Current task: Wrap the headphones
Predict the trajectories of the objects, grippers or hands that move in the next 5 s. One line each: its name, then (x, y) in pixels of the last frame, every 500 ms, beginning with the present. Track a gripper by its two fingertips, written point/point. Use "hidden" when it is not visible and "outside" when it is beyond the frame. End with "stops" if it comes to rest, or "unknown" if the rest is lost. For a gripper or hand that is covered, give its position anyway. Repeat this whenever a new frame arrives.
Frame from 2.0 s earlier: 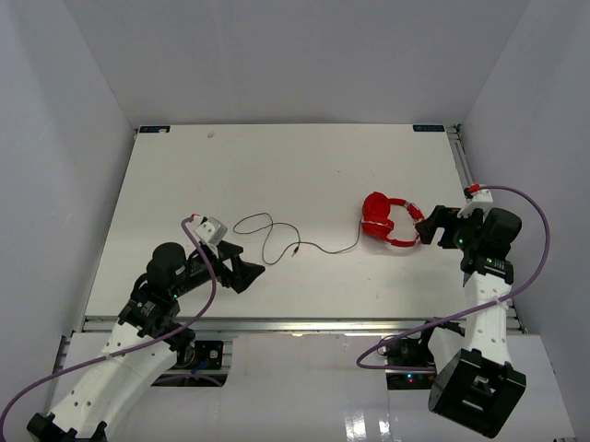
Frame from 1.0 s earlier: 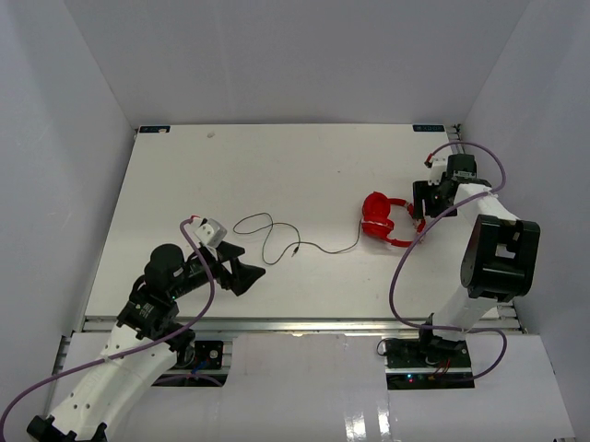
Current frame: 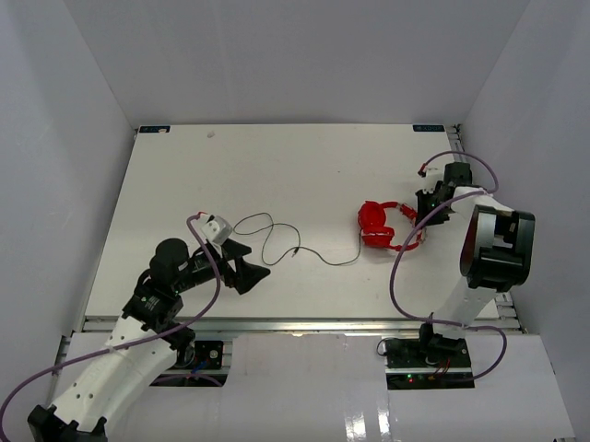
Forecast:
red headphones: (387, 226) (388, 209) (387, 202) (386, 204) (385, 209) (385, 214) (385, 238) (384, 262) (375, 251) (371, 225) (370, 205)
black headphone cable: (294, 241) (292, 242) (294, 246) (294, 253) (292, 258) (289, 259) (296, 267) (300, 261) (309, 266) (321, 274) (332, 271)
robot's left gripper: (252, 249)/(269, 269) (307, 271)/(317, 301) (310, 251)/(324, 281) (313, 248)/(325, 267) (311, 262)/(319, 274) (316, 272)/(316, 272) (307, 256)/(307, 256) (326, 248)/(326, 248) (351, 242)/(351, 242) (366, 244)/(366, 244) (380, 246)/(385, 245)
robot's right gripper: (417, 224)/(418, 224) (422, 194)/(423, 193) (420, 177)/(421, 177) (417, 177)/(418, 176) (416, 178)/(417, 177) (412, 181)/(412, 180) (411, 196)/(412, 195) (412, 228)/(413, 227) (405, 225)/(406, 224) (403, 213)/(404, 213) (406, 200)/(407, 200)

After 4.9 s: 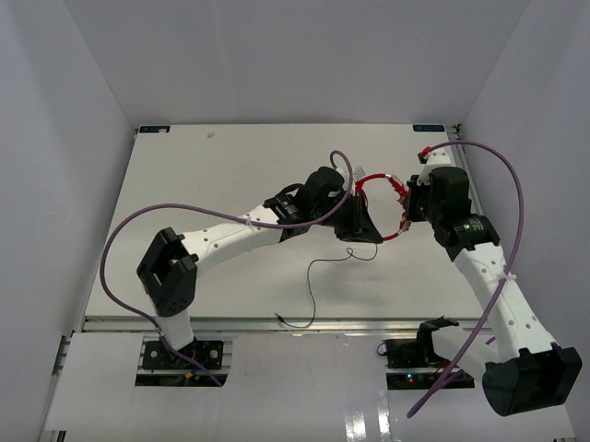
red headphones: (371, 208) (368, 195) (364, 197) (366, 214) (371, 231) (372, 236) (373, 236) (373, 237) (374, 239) (378, 243) (384, 246)
black headphone cable: (330, 274) (338, 261) (341, 248) (341, 249) (342, 262) (346, 267) (347, 268) (348, 268) (347, 269) (341, 260) (345, 245)
robot's left gripper: (380, 241)/(382, 241) (373, 259)/(384, 264) (341, 268)/(350, 278) (327, 261)/(339, 278) (318, 259)/(327, 272) (322, 268)/(331, 286) (353, 272)/(358, 292) (364, 276)/(368, 292) (359, 281)/(359, 281) (335, 229)/(335, 229) (325, 194)/(325, 194)
robot's right gripper: (406, 202)/(407, 202) (405, 193)/(406, 193) (401, 190)/(402, 190) (390, 196)/(391, 196) (384, 203)/(385, 202) (385, 204)/(386, 204) (385, 204)/(386, 204) (385, 205)/(385, 204) (385, 206)/(386, 205) (396, 205)/(397, 204) (412, 213)/(413, 212)

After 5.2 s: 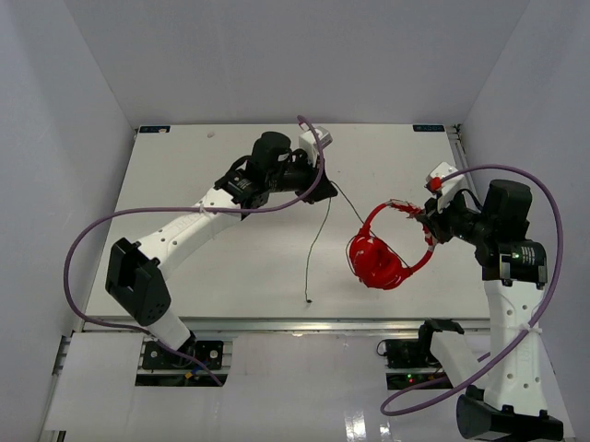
red headphones: (386, 248) (386, 234) (378, 218) (374, 199) (370, 199) (366, 200) (364, 203) (364, 203) (365, 206) (367, 223) (371, 245)
black headphone cable: (348, 239) (357, 236) (364, 238) (370, 230) (368, 226) (365, 222) (365, 224) (365, 224) (366, 225) (365, 239) (358, 252)
robot's left gripper: (336, 191)/(336, 191) (355, 206)/(355, 206) (382, 224)/(382, 224) (375, 245)/(384, 248) (352, 274)/(365, 291) (348, 272)/(359, 293) (357, 262)/(368, 280) (363, 275)/(368, 280) (362, 281)/(362, 281) (345, 273)/(345, 273) (329, 257)/(329, 257)
robot's right gripper: (417, 213)/(418, 212) (426, 208)/(427, 208) (419, 201)/(421, 201) (415, 194)/(416, 194) (413, 186)/(415, 186) (403, 192)/(405, 192) (400, 195)/(402, 195) (400, 193)/(401, 193) (400, 194)/(401, 194) (400, 200)/(401, 199) (394, 209)/(394, 208)

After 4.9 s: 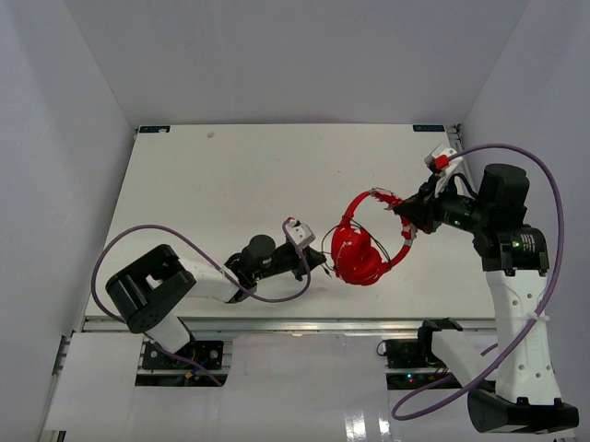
red headphones: (369, 240) (377, 258) (385, 249) (387, 240) (382, 239) (376, 238) (372, 238) (369, 236) (368, 228) (368, 220) (363, 215)
black headphone cable: (357, 250) (360, 259) (368, 250) (374, 247) (370, 248) (365, 245) (361, 245) (358, 242) (357, 234) (356, 222) (354, 217)
robot's left gripper: (326, 258)/(326, 258) (327, 235)/(327, 235) (347, 227)/(347, 227) (364, 229)/(364, 229) (364, 235)/(364, 235) (369, 223)/(369, 223) (374, 221)/(377, 219) (379, 230)/(384, 226) (382, 240)/(388, 237) (371, 268)/(384, 264) (334, 270)/(349, 271)
robot's right gripper: (394, 206)/(395, 205) (401, 218)/(402, 217) (416, 217)/(417, 216) (418, 210)/(419, 209) (415, 209)/(416, 208) (408, 211)/(409, 210) (407, 216)/(408, 215) (404, 219)/(405, 219) (407, 216)/(409, 216) (408, 213)/(409, 213) (401, 208)/(402, 207)

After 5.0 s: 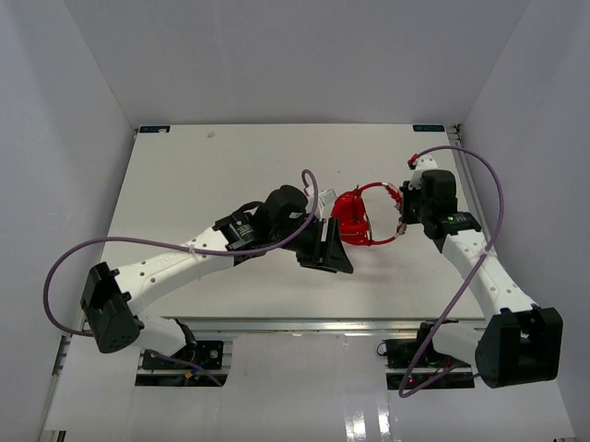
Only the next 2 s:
red headphones: (363, 215) (356, 219) (352, 224) stops
black headphone cable: (354, 217) (347, 220) stops
robot's left gripper: (337, 270)/(352, 270) (287, 268)/(307, 274) (265, 263)/(286, 275) (260, 261)/(283, 274) (257, 261)/(275, 274)
robot's right gripper: (402, 208)/(403, 208) (392, 212)/(393, 212) (381, 218)/(390, 217) (387, 205)/(415, 199) (408, 214)/(441, 203)

